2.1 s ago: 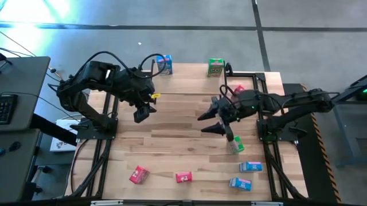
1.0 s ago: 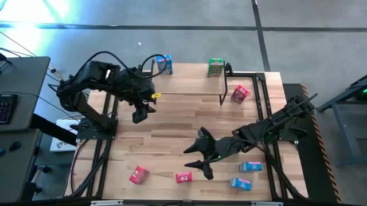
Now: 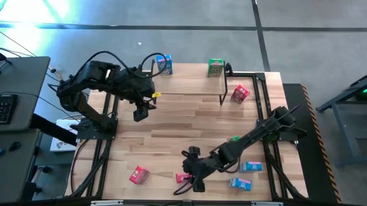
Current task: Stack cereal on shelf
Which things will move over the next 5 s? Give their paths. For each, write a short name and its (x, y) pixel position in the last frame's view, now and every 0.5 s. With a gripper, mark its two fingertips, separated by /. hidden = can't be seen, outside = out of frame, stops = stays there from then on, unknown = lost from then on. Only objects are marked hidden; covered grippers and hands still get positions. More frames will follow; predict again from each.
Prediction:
pink cereal box: (184, 177) (184, 177) (183, 178) (182, 178) (177, 164) (177, 132) (185, 93) (193, 69) (193, 66) (192, 68) (191, 69)
robot's left gripper: (154, 98)/(155, 108) (154, 98)/(155, 107) (154, 98)/(155, 107) (154, 97)/(155, 107) (153, 84)/(155, 94) (149, 71)/(152, 79) (145, 65)/(150, 73) (148, 62)/(152, 70) (152, 57)/(156, 65) stops
robot's right gripper: (183, 179)/(183, 167) (186, 182)/(185, 171) (187, 181)/(187, 172) (186, 180)/(186, 174) (180, 168)/(181, 161) (179, 135)/(179, 129) (188, 95)/(188, 88) (197, 68)/(198, 63) (195, 64)/(196, 59) (194, 68)/(195, 63) (193, 69)/(194, 64)

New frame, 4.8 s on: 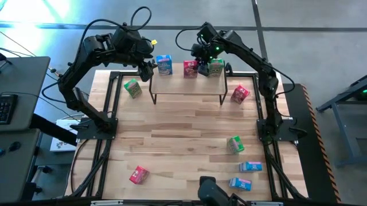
robot's left gripper: (152, 57)/(156, 66) (152, 57)/(156, 66) (152, 57)/(156, 66) (152, 57)/(156, 66) (152, 57)/(156, 66) (152, 57)/(156, 66) (152, 57)/(156, 66) (152, 57)/(156, 66) (152, 57)/(156, 65) (149, 64)/(153, 73) (148, 71)/(151, 80)
robot's right gripper: (194, 69)/(194, 64) (193, 68)/(193, 64) (193, 68)/(194, 63) (193, 67)/(194, 60) (193, 67)/(194, 60) (195, 64)/(196, 57) (195, 66)/(196, 58) (200, 67)/(201, 58) (207, 73)/(210, 65) (208, 88)/(213, 81) (206, 102)/(212, 94)

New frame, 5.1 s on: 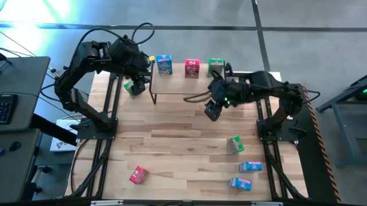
robot's left gripper: (147, 72)/(150, 81) (142, 77)/(144, 86) (140, 81)/(142, 90) (140, 84)/(143, 93) stops
robot's right gripper: (206, 105)/(212, 98) (209, 127)/(215, 120) (215, 147)/(221, 139) (220, 156)/(224, 146) (233, 149)/(238, 141) (243, 146)/(250, 140) (240, 148)/(247, 143) (239, 148)/(246, 143) (237, 146)/(244, 141) (236, 147)/(243, 142) (233, 148)/(241, 144)

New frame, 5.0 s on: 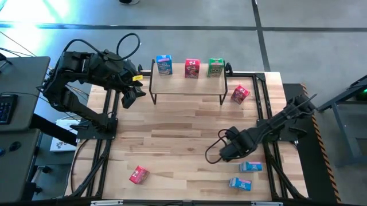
green cereal box: hidden hidden hidden hidden hidden hidden hidden (213, 98) (215, 86) (217, 78) (216, 77)
robot's right gripper: (233, 148)/(241, 144) (234, 148)/(241, 143) (235, 147)/(240, 144) (235, 147)/(240, 144) (234, 147)/(237, 144) (228, 138)/(230, 135) (219, 117)/(222, 113) (219, 98)/(220, 94) (222, 86)/(223, 83) (223, 78)/(223, 74) (219, 79)/(218, 75)

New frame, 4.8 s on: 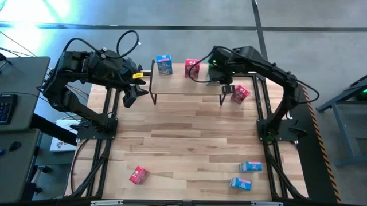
robot's right gripper: (220, 79)/(219, 75) (220, 77)/(219, 73) (219, 79)/(219, 75) (219, 79)/(218, 75) (219, 78)/(219, 74) (219, 78)/(218, 73) (219, 78)/(219, 73) (219, 78)/(219, 71) (219, 74)/(218, 66) (222, 72)/(223, 63) (222, 77)/(225, 68)

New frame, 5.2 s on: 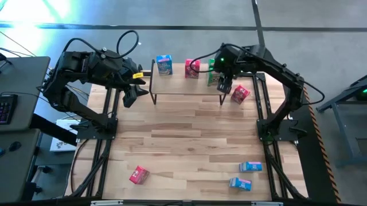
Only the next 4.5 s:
robot's left gripper: (145, 84)/(148, 92) (146, 83)/(149, 91) (152, 77)/(154, 87) (151, 69)/(155, 79) stops
robot's right gripper: (219, 81)/(223, 73) (215, 92)/(219, 84) (213, 95)/(218, 87) (212, 96)/(218, 89) (212, 119)/(217, 111) (223, 149)/(226, 140) (236, 172)/(239, 162) (243, 186)/(244, 175) (242, 195)/(243, 184) (243, 197)/(243, 185)

